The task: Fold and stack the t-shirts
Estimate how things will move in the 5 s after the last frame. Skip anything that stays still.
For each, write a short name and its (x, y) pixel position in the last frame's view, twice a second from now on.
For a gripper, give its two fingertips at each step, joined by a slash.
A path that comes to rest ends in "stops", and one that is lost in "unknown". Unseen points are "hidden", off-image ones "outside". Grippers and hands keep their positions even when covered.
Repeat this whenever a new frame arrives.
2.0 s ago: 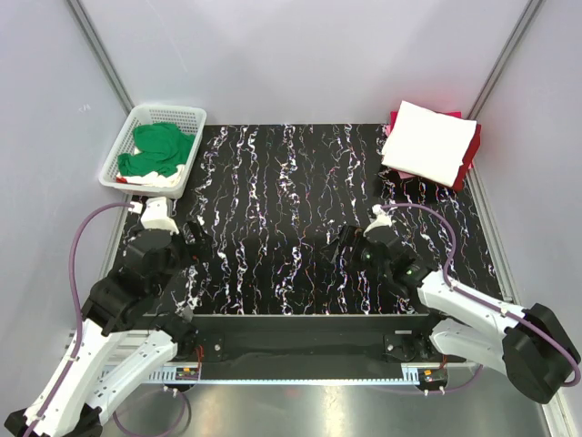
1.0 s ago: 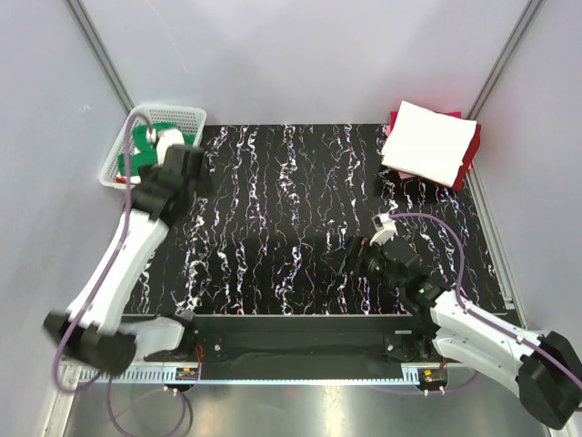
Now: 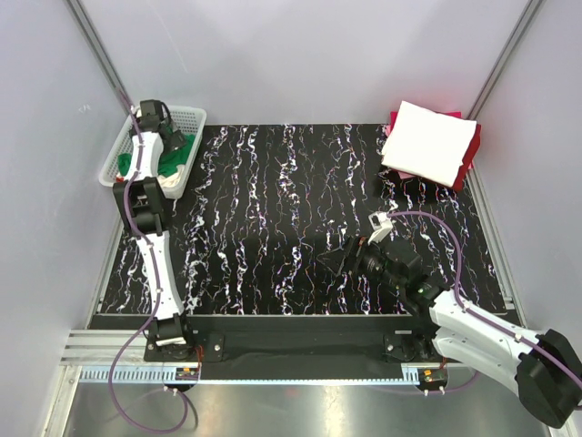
green t-shirt: (157, 149) (157, 149) (166, 145) (217, 106) (263, 209) (265, 214) stops
robot's left gripper: (156, 160)/(178, 148) (164, 158)/(165, 157) (168, 130)/(168, 130) (194, 63)/(197, 61) (217, 194)/(249, 190) (246, 239)/(276, 238) (271, 241)/(298, 246) (269, 242)/(296, 247) (272, 229)/(289, 230) (272, 230)/(286, 230) (274, 231)/(284, 232)
robot's right gripper: (319, 256)/(337, 253) (319, 257)/(337, 254) (319, 256)/(337, 254) (326, 252)/(344, 250) (338, 250)/(356, 249) (323, 252)/(345, 254) (334, 250)/(354, 252) stops

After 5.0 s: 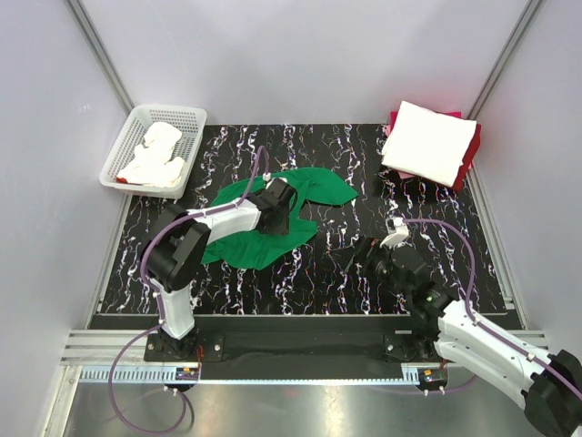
robot's left gripper: (274, 231)/(284, 232) (275, 232)/(283, 233) (275, 233)/(281, 233) (272, 231)/(281, 232) (271, 229)/(280, 230) (276, 230)/(284, 230) (279, 231)/(281, 231) (271, 222)/(271, 222) (203, 228)/(203, 228) (193, 239)/(193, 239) (192, 239)/(192, 239)
robot's right gripper: (332, 252)/(351, 254) (331, 252)/(351, 253) (331, 252)/(351, 253) (331, 252)/(351, 253) (331, 252)/(351, 253) (331, 251)/(350, 252) (331, 251)/(351, 252) (336, 249)/(356, 251) (346, 187)/(366, 196) (342, 199)/(358, 208) (346, 200)/(349, 202)

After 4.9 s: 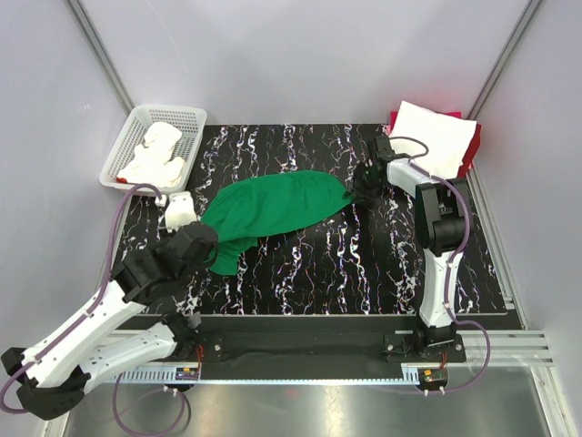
green t-shirt: (266, 211) (266, 216) (302, 198) (294, 271) (303, 260) (306, 253) (305, 250) (305, 250) (305, 248) (306, 239) (306, 236)
robot's left gripper: (192, 239)/(192, 239) (188, 234)/(188, 234) (103, 162)/(103, 162) (62, 197)/(62, 197) (139, 157)/(139, 157) (229, 127)/(257, 133) (207, 155)/(240, 154) (225, 204)/(253, 203) (228, 179)/(254, 177) (218, 155)/(244, 154) (207, 163)/(238, 157)
robot's right gripper: (344, 198)/(352, 202) (349, 203)/(349, 203) (454, 145)/(454, 145) (506, 232)/(506, 232) (470, 173)/(470, 173) (376, 159)/(403, 169) (375, 174)/(402, 185) (352, 202)/(377, 211) (335, 181)/(357, 191) (326, 164)/(346, 175) (332, 169)/(353, 182)

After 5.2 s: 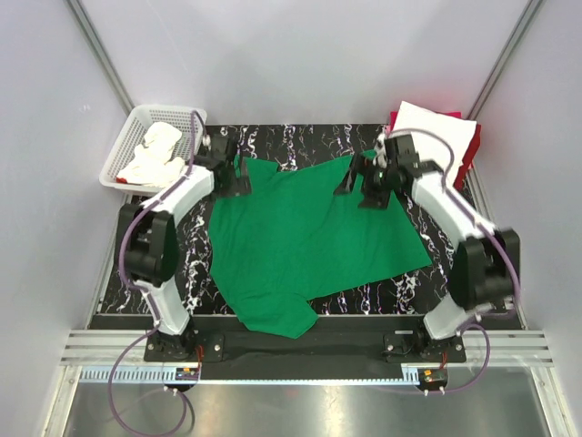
green t-shirt: (306, 236) (306, 231) (303, 213) (299, 215) stops
robot's left gripper: (216, 199)/(244, 193) (226, 203)/(252, 198) (225, 185)/(251, 182) (212, 236)/(243, 231) (222, 304)/(248, 298) (224, 317)/(246, 311) (239, 311)/(241, 311) (240, 301)/(240, 301) (238, 300)/(238, 300) stops
robot's right gripper: (335, 194)/(358, 205) (340, 244)/(362, 254) (342, 239)/(364, 248) (364, 243)/(389, 255) (363, 247)/(387, 262) (364, 249)/(388, 264) (364, 252)/(387, 268) (387, 242)/(409, 264) (412, 252)/(422, 270) (410, 258)/(410, 258) (411, 253)/(411, 253)

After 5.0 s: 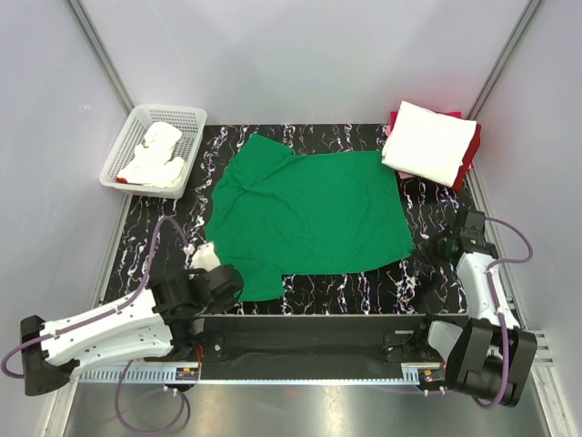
green t-shirt: (299, 217) (303, 223) (307, 227) (308, 222) (307, 219) stops
robot's left gripper: (233, 299)/(233, 299) (226, 297)/(226, 297) (234, 267)/(235, 267) (231, 227)/(231, 227) (228, 211)/(228, 211) (229, 204)/(229, 204) (229, 204)/(232, 204) (214, 194)/(235, 193) (215, 249)/(230, 244) (209, 260)/(222, 254) (209, 259)/(222, 253)
robot's right gripper: (412, 252)/(412, 252) (413, 263)/(413, 263) (410, 259)/(410, 259) (409, 245)/(409, 245) (409, 242)/(409, 242) (408, 244)/(408, 244) (409, 242)/(411, 245) (416, 208)/(431, 233) (314, 220)/(321, 222) (253, 245)/(254, 245) (261, 245)/(262, 245)

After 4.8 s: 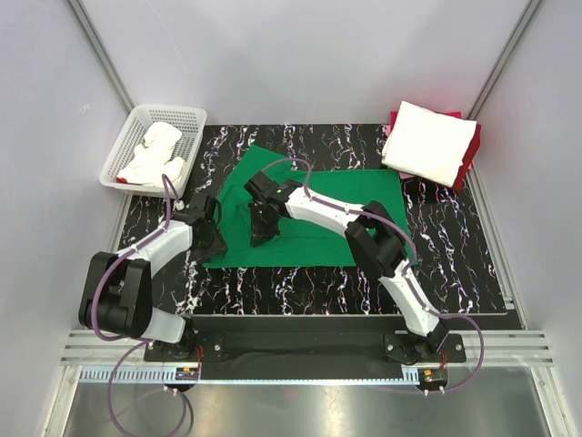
green t-shirt: (306, 216) (306, 216) (306, 216) (306, 216) (306, 222) (305, 229) stops
robot's left gripper: (210, 259)/(222, 253) (209, 259)/(221, 253) (208, 254)/(221, 247) (224, 251)/(237, 246) (223, 257)/(236, 252) (228, 293)/(245, 287) (222, 186)/(246, 179) (235, 156)/(256, 151) (247, 160)/(258, 155) (254, 159)/(254, 159) (241, 165)/(241, 165)
robot's right gripper: (253, 245)/(254, 245) (279, 212)/(280, 212) (302, 216)/(321, 218) (367, 248)/(384, 254) (368, 257)/(381, 264) (372, 265)/(392, 283) (350, 255)/(369, 266) (337, 265)/(356, 272) (335, 264)/(354, 270) (335, 266)/(354, 273) (374, 189)/(389, 199)

